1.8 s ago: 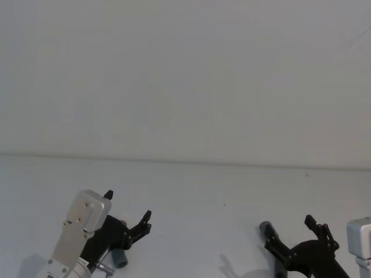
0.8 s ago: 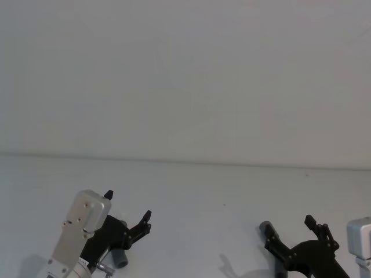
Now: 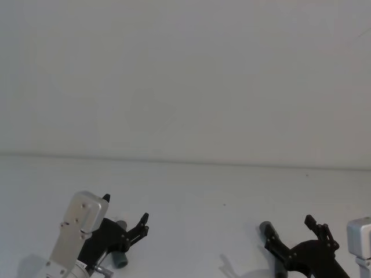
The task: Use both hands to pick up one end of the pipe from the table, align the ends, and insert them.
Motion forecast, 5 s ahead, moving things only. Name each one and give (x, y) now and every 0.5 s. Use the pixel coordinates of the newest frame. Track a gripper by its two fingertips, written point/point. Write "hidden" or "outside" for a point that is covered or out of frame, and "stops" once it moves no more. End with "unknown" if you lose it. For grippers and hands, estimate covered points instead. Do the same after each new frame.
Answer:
robot's left gripper: (110, 196)/(147, 216) (94, 209)/(133, 223) (79, 217)/(118, 227) (84, 215)/(121, 224) (94, 218)/(130, 227) (96, 220)/(131, 229) (97, 227)/(132, 236) (102, 228)/(136, 238) (105, 228)/(136, 238) (113, 230)/(130, 235) (116, 231)/(127, 235)

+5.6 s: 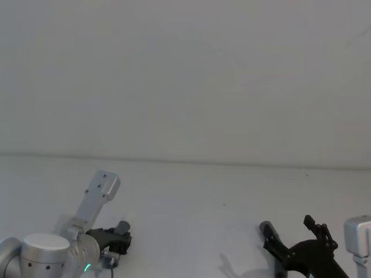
gray pipe with white connector: (117, 242) (117, 242) (117, 242) (117, 242) (117, 242) (117, 242) (117, 242) (117, 242) (117, 242) (117, 241) (121, 231)
gray corrugated pipe with open socket: (277, 251) (277, 251) (277, 251) (277, 251) (277, 251) (277, 251) (277, 251) (277, 250) (278, 250) (277, 250) (274, 242)
robot's left gripper: (116, 231)/(127, 235) (116, 231)/(127, 235) (116, 231)/(127, 235) (116, 231)/(127, 235) (116, 231)/(127, 235) (116, 231)/(127, 235) (116, 231)/(127, 235) (116, 231)/(127, 235) (116, 231)/(127, 235) (116, 231)/(127, 235) (122, 222)/(132, 228)
robot's right gripper: (265, 227)/(304, 217) (256, 233)/(294, 221) (253, 234)/(290, 223) (250, 236)/(287, 226) (250, 237)/(286, 229) (254, 240)/(290, 234) (257, 242)/(292, 236) (262, 241)/(287, 237) (269, 240)/(279, 239) (270, 240)/(279, 239) (267, 234)/(276, 232)

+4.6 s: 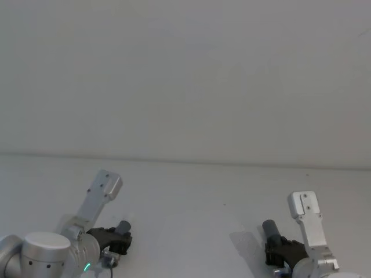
gray pipe with white connector: (117, 241) (122, 229) (131, 211) (143, 200) (153, 207) (155, 221) (153, 228) (151, 231) (148, 232) (144, 230) (141, 226)
gray corrugated pipe with open socket: (277, 250) (274, 240) (269, 233) (262, 235) (252, 246) (250, 258) (252, 263) (252, 261) (251, 259) stops
robot's left gripper: (116, 231)/(128, 235) (123, 218)/(134, 224) (135, 200)/(143, 209) (150, 190)/(157, 201) (162, 197)/(166, 210) (166, 214)/(168, 228) (165, 223)/(164, 237) (165, 226)/(163, 241) (163, 233)/(160, 248) (157, 226)/(155, 239) (154, 222)/(153, 236)
robot's right gripper: (269, 240)/(279, 239) (265, 231)/(274, 228) (258, 223)/(266, 219) (247, 227)/(255, 221) (237, 242)/(243, 233) (234, 255)/(239, 245) (236, 261)/(240, 249) (235, 262)/(239, 251) (234, 257)/(238, 245) stops

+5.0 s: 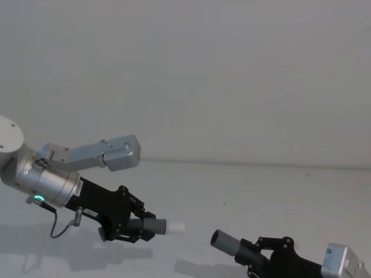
gray pipe with white connector: (141, 226) (144, 230) (148, 236) (149, 234) (155, 230) (157, 230) (159, 229) (160, 227) (160, 228) (162, 228) (165, 227)
gray corrugated pipe with open socket: (252, 257) (249, 261) (249, 264) (249, 264) (249, 259) (246, 255) (244, 253) (243, 258) stops
robot's left gripper: (154, 222)/(153, 236) (157, 226)/(155, 240) (161, 234)/(157, 248) (163, 233)/(158, 246) (168, 228)/(164, 242) (170, 229)/(166, 242) (171, 227)/(167, 241) (172, 226)/(168, 239) (173, 227)/(169, 240) (174, 228)/(170, 241) (177, 225)/(173, 238)
robot's right gripper: (235, 257)/(239, 245) (233, 261)/(236, 249) (232, 265)/(235, 252) (232, 266)/(235, 253) (232, 262)/(235, 250) (230, 257)/(233, 245) (228, 255)/(231, 243) (227, 260)/(230, 248) stops

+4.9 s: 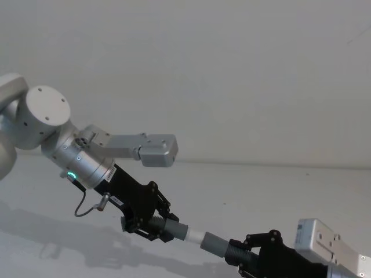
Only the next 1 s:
robot's left gripper: (177, 225)/(172, 238) (180, 224)/(175, 237) (185, 228)/(180, 242)

